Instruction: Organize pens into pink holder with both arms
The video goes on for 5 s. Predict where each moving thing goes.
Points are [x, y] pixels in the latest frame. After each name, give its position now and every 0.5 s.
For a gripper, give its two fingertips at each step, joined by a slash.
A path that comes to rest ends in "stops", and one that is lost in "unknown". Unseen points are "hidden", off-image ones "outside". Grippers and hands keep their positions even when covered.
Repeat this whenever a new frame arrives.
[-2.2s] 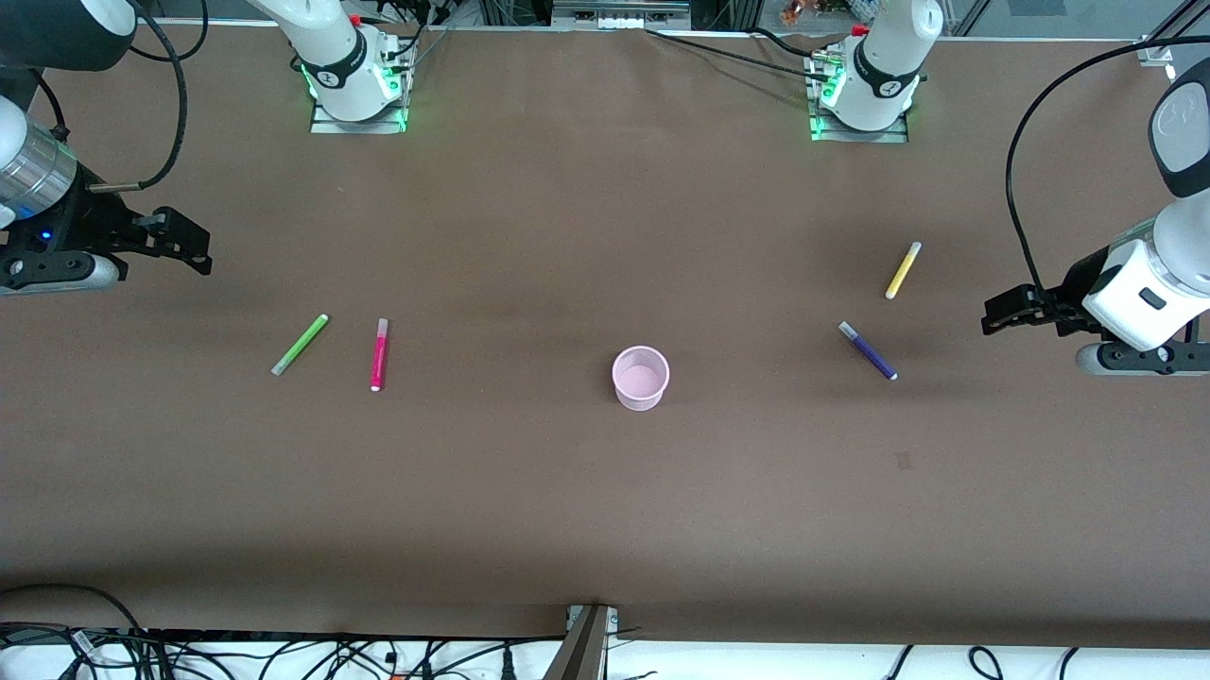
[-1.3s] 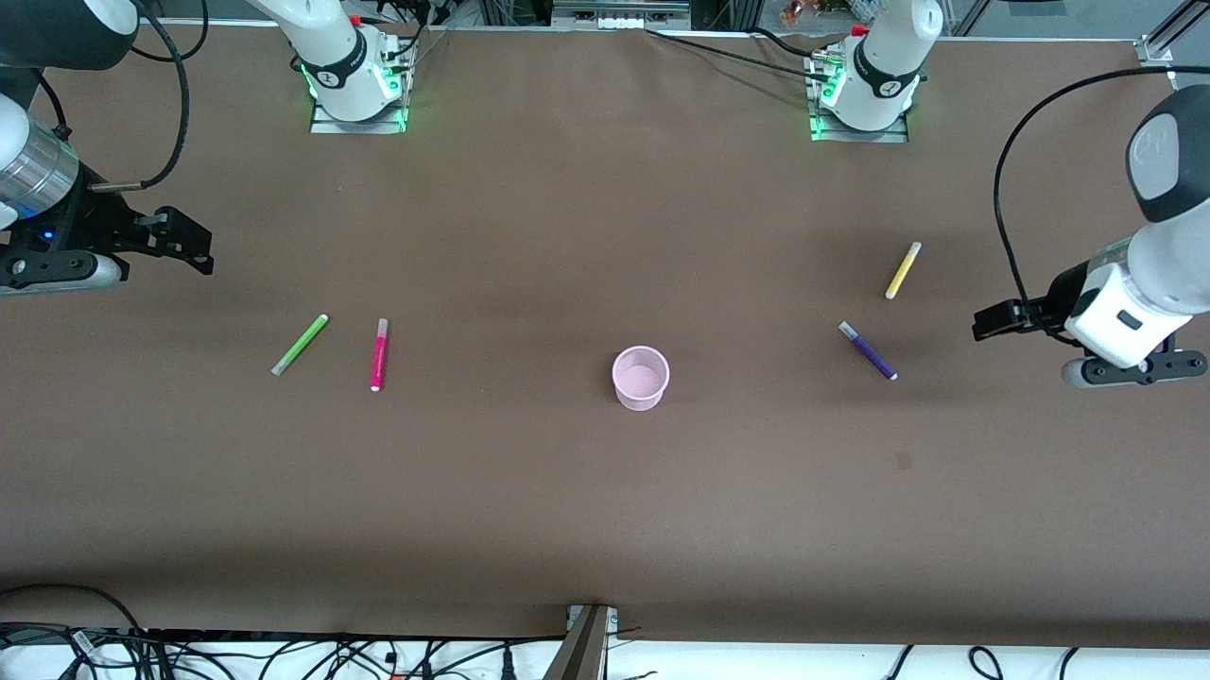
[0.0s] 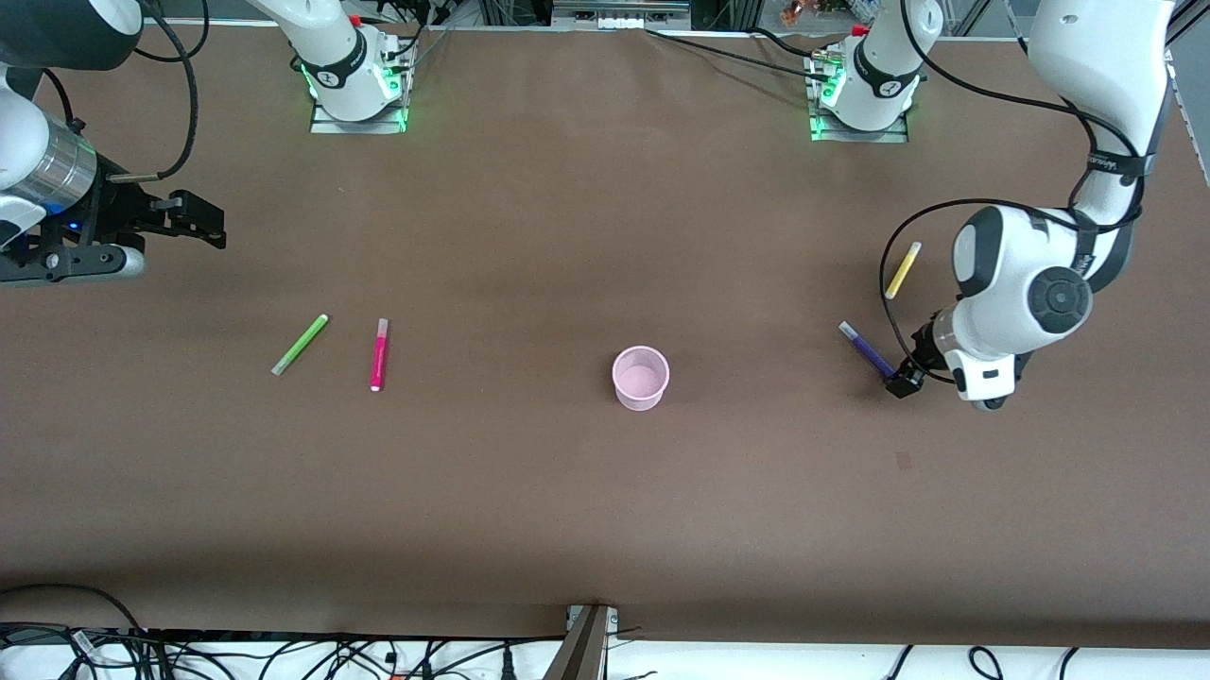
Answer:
purple pen: [868, 351] [868, 351] [868, 351] [868, 351] [868, 351] [870, 362] [855, 370] [818, 376] [741, 384] [706, 387] [691, 387]
robot's left gripper: [887, 383]/[914, 342] [877, 386]/[901, 345] [871, 389]/[893, 348] [870, 385]/[892, 348] [871, 384]/[890, 354] [882, 380]/[887, 373] [903, 396]/[909, 388] [836, 401]/[841, 392] [751, 399]/[756, 389] [719, 416]/[724, 407] [696, 405]/[702, 396]
robot's right gripper: [147, 248]/[220, 242] [144, 256]/[218, 250] [146, 263]/[221, 257] [170, 281]/[242, 275] [194, 294]/[263, 288] [292, 355]/[349, 347] [329, 382]/[378, 377] [342, 375]/[387, 371] [355, 374]/[380, 372] [363, 375]/[372, 374] [361, 380]/[370, 379]

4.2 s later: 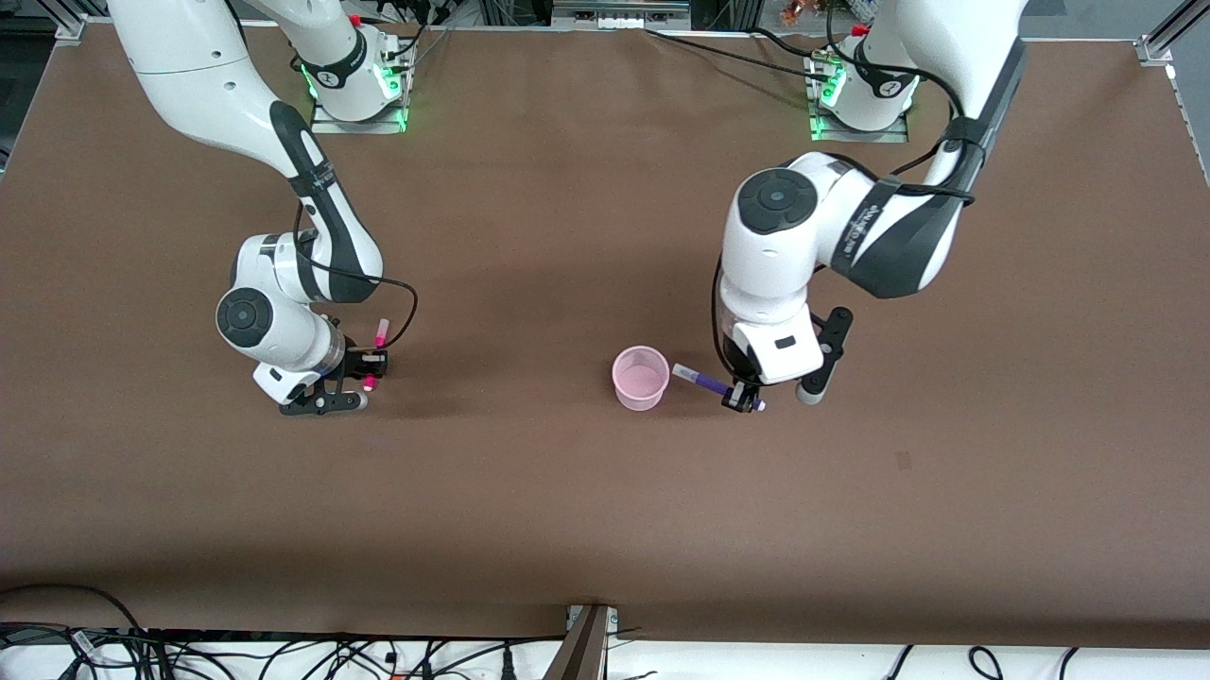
purple pen: [717, 387] [701, 387] [686, 387] [675, 387] [672, 387] [669, 387] [665, 387] [661, 387] [651, 381] stops
pink pen: [376, 355] [366, 356] [356, 357] [350, 357] [349, 358] [348, 359] [348, 358] [348, 357] [350, 357] [396, 361] [462, 366]
robot's left gripper: [740, 407]/[745, 397] [707, 412]/[713, 403] [698, 405]/[704, 397] [689, 402]/[696, 394] [685, 397]/[693, 390] [683, 399]/[690, 391] [682, 403]/[689, 396] [676, 404]/[683, 396] [669, 409]/[691, 385] [679, 424]/[718, 382] [781, 415]/[833, 372]
robot's right gripper: [358, 374]/[377, 373] [362, 378]/[370, 377] [358, 380]/[367, 378] [337, 385]/[348, 383] [340, 384]/[350, 383] [341, 382]/[351, 380] [342, 379]/[352, 378] [342, 379]/[352, 377] [345, 379]/[356, 377] [357, 377]/[367, 375] [439, 380]/[450, 377]

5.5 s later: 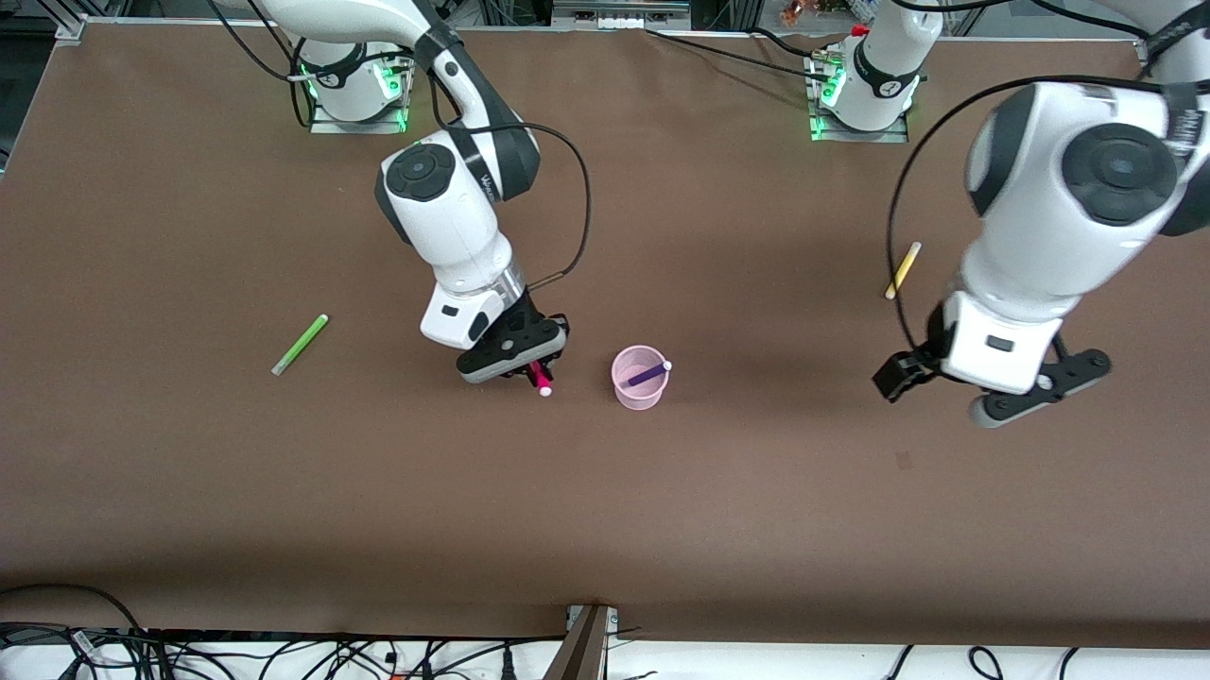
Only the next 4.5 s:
pink pen: [535, 370] [610, 389] [642, 395] [640, 393] [638, 390] [632, 385] stops
robot's left gripper: [889, 393]/[954, 366] [939, 348]/[1009, 345] [954, 334]/[1022, 341] [951, 334]/[1018, 341] [953, 336]/[1021, 344] [953, 341]/[1021, 348] stops
robot's right gripper: [536, 382]/[547, 378] [618, 407]/[629, 403] [653, 416]/[663, 412] [655, 407]/[665, 403] [649, 410]/[660, 405] [627, 416]/[675, 396] [553, 414]/[618, 401] [424, 368]/[491, 364] [240, 295]/[310, 291] [174, 221]/[246, 214]

